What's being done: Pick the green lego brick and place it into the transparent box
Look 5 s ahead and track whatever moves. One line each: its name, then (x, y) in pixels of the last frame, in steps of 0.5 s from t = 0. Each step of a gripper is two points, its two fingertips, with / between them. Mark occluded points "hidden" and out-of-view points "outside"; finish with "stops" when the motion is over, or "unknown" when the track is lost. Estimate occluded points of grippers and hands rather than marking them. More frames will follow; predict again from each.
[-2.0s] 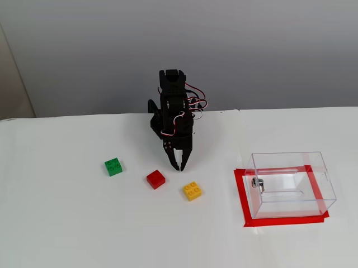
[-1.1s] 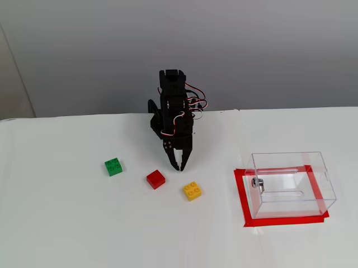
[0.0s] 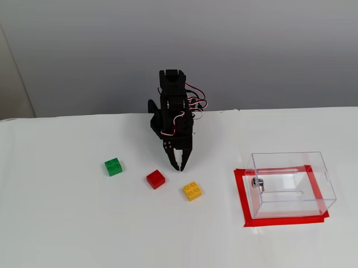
black robot gripper: (178, 170)/(182, 170) (178, 170)/(182, 170) (178, 170)/(182, 170) (178, 170)/(182, 170) (178, 170)/(182, 170) (175, 167)/(179, 168) (170, 164)/(174, 165) (164, 160)/(168, 161) (136, 150)/(138, 153) (135, 150)/(137, 153) (127, 153)/(129, 156)

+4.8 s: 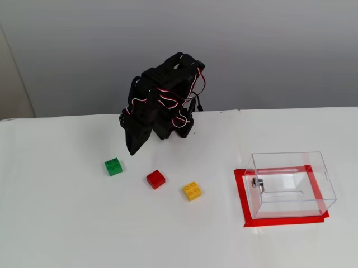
green lego brick: (114, 167) (114, 167) (114, 167) (114, 167) (114, 167) (114, 167) (113, 168) (110, 168) (107, 169) (111, 156) (124, 145)
black robot gripper: (130, 152)/(132, 155) (122, 154)/(123, 157) (116, 157)/(119, 161) (115, 157)/(119, 166) (114, 158)/(120, 170) (114, 160)/(120, 173) (114, 163)/(122, 174) (110, 164)/(117, 175) (106, 165)/(112, 176) (107, 151)/(117, 164) (117, 141)/(133, 152)

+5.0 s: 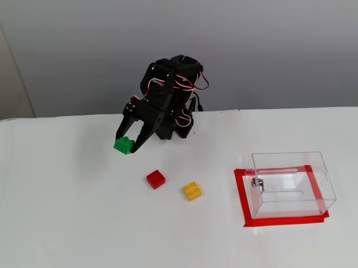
green lego brick: (124, 145) (158, 141) (196, 140) (218, 141) (240, 142) (261, 145) (282, 156) (284, 171) (289, 179) (293, 180) (293, 180)
black robot gripper: (117, 141)/(133, 152) (148, 144)/(167, 147) (186, 146)/(205, 141) (209, 148)/(225, 139) (231, 151)/(245, 138) (253, 154)/(264, 140) (275, 165)/(284, 150) (284, 171)/(293, 155) (287, 167)/(295, 154) (279, 158)/(283, 153) (245, 149)/(249, 148)

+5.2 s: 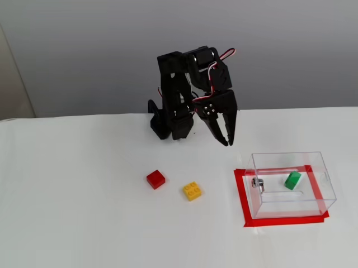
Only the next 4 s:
black robot gripper: (227, 146)/(231, 145) (206, 147)/(211, 147) (186, 148)/(191, 148) (179, 161)/(183, 162) (179, 174)/(183, 175) (179, 174)/(183, 174) (180, 170)/(183, 170) stops

